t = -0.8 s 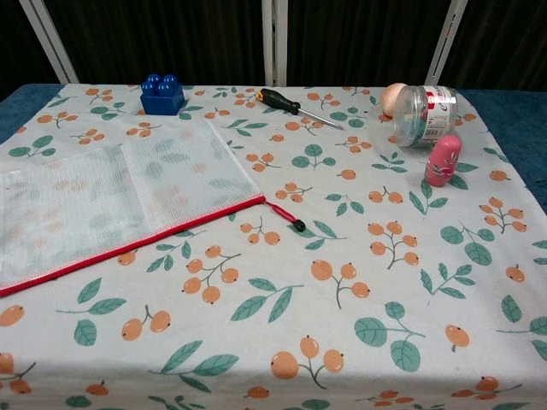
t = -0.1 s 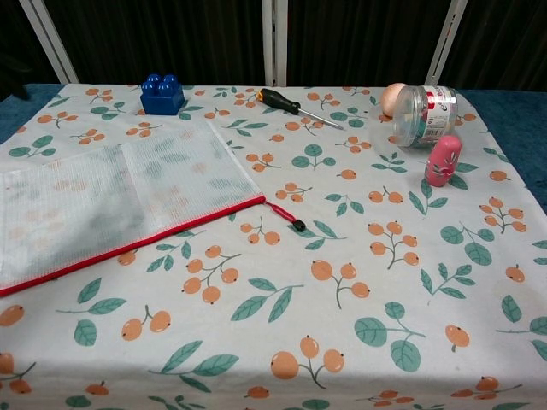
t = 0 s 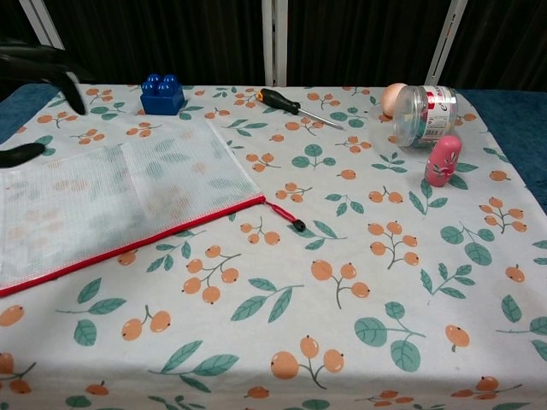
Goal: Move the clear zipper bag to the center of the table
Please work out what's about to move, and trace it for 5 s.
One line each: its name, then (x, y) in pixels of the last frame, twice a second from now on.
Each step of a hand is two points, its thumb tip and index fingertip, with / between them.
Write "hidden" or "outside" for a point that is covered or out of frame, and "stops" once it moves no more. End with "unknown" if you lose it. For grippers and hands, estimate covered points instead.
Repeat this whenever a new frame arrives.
clear mesh bag with red zipper: (113, 197) (113, 197) (113, 197) (113, 197) (113, 197) (113, 197) (105, 188) (86, 181) (75, 167) (77, 164) (76, 161)
left robot hand: (44, 148)/(84, 114) (191, 182)/(218, 164) (279, 207)/(297, 199) (279, 217)/(292, 211) (281, 218)/(286, 213) (277, 216)/(275, 211) (248, 141)/(247, 136) (130, 59)/(127, 52) (58, 36)/(55, 29) (51, 41)/(48, 34) (49, 32)/(44, 26)
right robot hand: outside outside outside outside outside outside outside (445, 56)/(457, 0) (269, 61)/(244, 0) (156, 97)/(103, 47) (123, 93)/(85, 53)

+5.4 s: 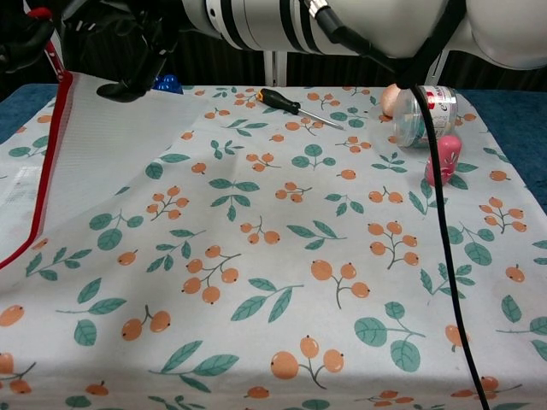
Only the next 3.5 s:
clear mesh bag with red zipper: (75, 159) (77, 145) (109, 117) (160, 94) (202, 82) (216, 100) (243, 174) (260, 211)
left robot hand: (48, 26)/(41, 19) (39, 43)/(33, 35) (64, 82)/(55, 74) (72, 143)/(64, 134) (55, 202)/(51, 192) (40, 205)/(42, 178) outside outside
right robot hand: (97, 91)/(70, 58) (83, 58)/(78, 41) (105, 13)/(108, 10) (144, 0)/(148, 0) (181, 0)/(185, 0) (214, 7)/(220, 6) (319, 135)/(280, 86) (462, 153)/(415, 65)

